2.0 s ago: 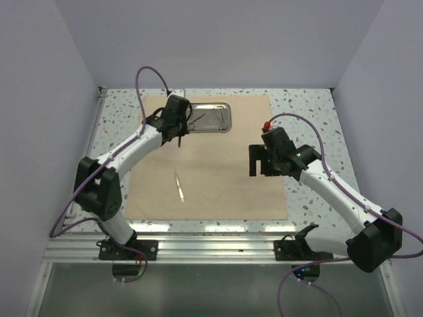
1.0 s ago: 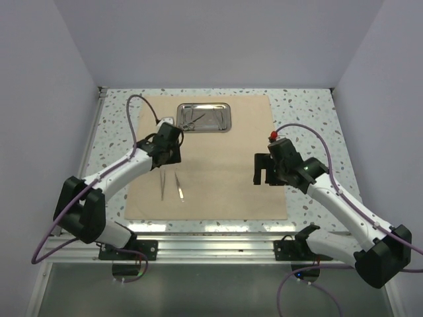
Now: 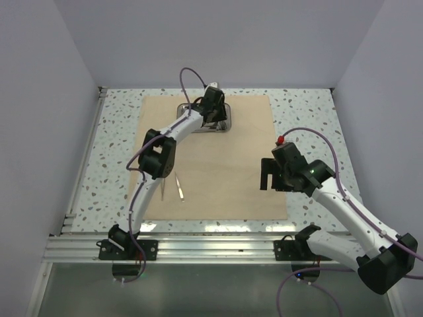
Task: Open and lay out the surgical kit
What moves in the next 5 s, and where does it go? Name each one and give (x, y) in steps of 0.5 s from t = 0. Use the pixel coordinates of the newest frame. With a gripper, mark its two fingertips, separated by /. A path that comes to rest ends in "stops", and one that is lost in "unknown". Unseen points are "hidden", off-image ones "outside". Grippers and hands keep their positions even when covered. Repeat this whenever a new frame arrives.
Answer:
steel tweezers: hidden hidden hidden (213, 126) (180, 154) (166, 173) (166, 180) stops
robot's left gripper: (219, 119)/(226, 117) (223, 119)/(228, 118) (222, 120)/(222, 120) (216, 119)/(216, 119) (180, 132)/(180, 132) (163, 174)/(164, 174) (159, 177)/(170, 177) (156, 172)/(167, 170) (152, 174)/(162, 173) (148, 173)/(159, 172) (150, 174)/(159, 173)
robot's right gripper: (262, 185)/(285, 187) (262, 186)/(285, 187) (262, 185)/(285, 185) (261, 183)/(284, 183) (255, 180)/(277, 180) (245, 169)/(265, 169) (220, 132)/(240, 131) (210, 115)/(229, 117) (210, 118)/(225, 119) (219, 121)/(222, 121) (220, 122)/(221, 122)

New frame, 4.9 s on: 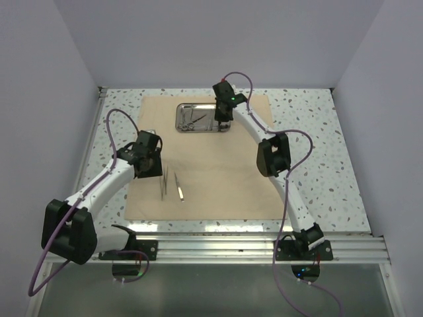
steel tray: (203, 118) (203, 118) (205, 120) (211, 122) (214, 123) stops
flat steel scalpel handle: (213, 119) (212, 119) hidden (220, 124) (221, 124) stops
flat steel scalpel handle: (206, 127) (205, 128) (205, 130) (211, 133) (213, 133) stops
ring-handled steel forceps: (184, 120) (185, 120) (186, 121) (193, 123) (196, 124) stops
steel scissors: (195, 122) (195, 122) (197, 124) (203, 126) (205, 127) stops
robot's left gripper: (149, 174)/(159, 173) (152, 163)/(161, 162) (152, 159)/(161, 158) (152, 162)/(161, 161) (154, 163)/(162, 162) (154, 163)/(162, 163) (154, 164)/(162, 163) (156, 158)/(164, 157) (167, 131)/(176, 130) (205, 122)/(213, 123) (219, 130)/(227, 131)
robot's right gripper: (220, 122)/(220, 122) (214, 125)/(224, 125) (216, 132)/(223, 132) (228, 135)/(233, 134) (235, 133)/(241, 133) (232, 133)/(237, 132) (230, 135)/(231, 135) (229, 135)/(230, 134) (246, 146)/(248, 146) (263, 191)/(265, 191) (256, 192)/(277, 193)

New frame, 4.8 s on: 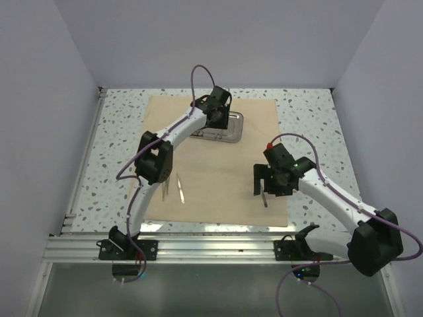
flat steel scalpel handle: (223, 127) hidden hidden hidden hidden hidden hidden hidden (264, 183) (262, 198) (262, 201)
robot's left gripper: (217, 127)/(225, 128) (221, 136)/(229, 137) (219, 135)/(227, 136) (218, 133)/(223, 134) (220, 134)/(221, 134) (219, 132)/(220, 132) (224, 132)/(226, 132) (246, 178)/(248, 179) (261, 188)/(262, 188) (263, 195)/(274, 195) (234, 149)/(241, 147)
robot's right gripper: (255, 194)/(275, 194) (258, 194)/(279, 195) (258, 194)/(279, 195) (257, 193)/(278, 194) (257, 192)/(277, 193) (260, 184)/(281, 185) (266, 176)/(288, 178) (278, 163)/(301, 167) (280, 166)/(305, 170) (282, 164)/(307, 169) (281, 162)/(307, 166)

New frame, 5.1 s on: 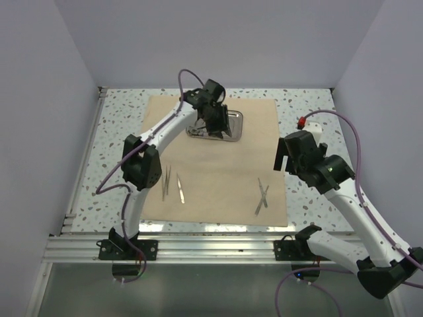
robot's left gripper: (225, 138)/(232, 137) (205, 124)/(214, 124) (206, 131)/(215, 133) (210, 132)/(219, 133) (206, 124)/(216, 127) (215, 121)/(224, 124) (215, 130)/(224, 132) (212, 130)/(219, 131) (214, 135)/(220, 137) (215, 133)/(220, 134) (216, 133)/(217, 134)

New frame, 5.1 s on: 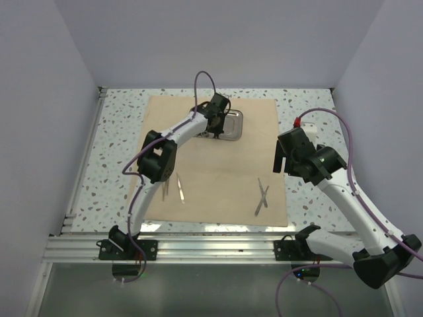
flat steel scalpel handle: (217, 134) (223, 133) (223, 135) (249, 172) (257, 185) (259, 192) stops
robot's left gripper: (217, 133)/(218, 133) (222, 134)/(223, 134) (221, 135)/(222, 135) (244, 178)/(245, 178) (254, 191)/(256, 191) (262, 174)/(269, 175) (215, 113)/(222, 112) (173, 101)/(179, 99) (166, 104)/(179, 102) (175, 103)/(185, 102) (195, 116)/(205, 115)
robot's right gripper: (282, 166)/(308, 169) (282, 166)/(308, 169) (283, 168)/(309, 171) (286, 168)/(312, 172) (286, 170)/(312, 174) (286, 169)/(312, 173) (283, 166)/(309, 170) (281, 166)/(307, 170) (278, 172)/(304, 178) (282, 182)/(307, 189) (281, 184)/(307, 191)

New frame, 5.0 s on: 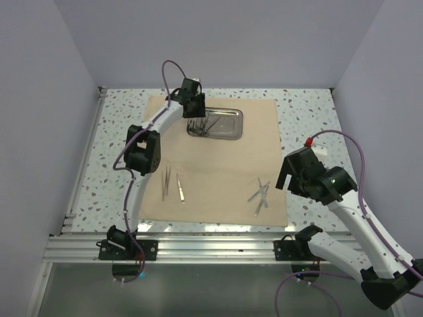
ring-handled steel forceps: (201, 124) (201, 124) (201, 124) (199, 125) (199, 121) (199, 119) (196, 127) (208, 175) (213, 182) (215, 187) (215, 187)
robot's left gripper: (195, 116)/(205, 116) (196, 118)/(204, 118) (200, 119)/(202, 119) (199, 117)/(199, 117) (200, 106)/(200, 106) (191, 104)/(191, 104) (194, 107)/(194, 107) (211, 166)/(211, 166) (214, 172)/(217, 173) (216, 152)/(223, 154) (201, 124)/(209, 129)

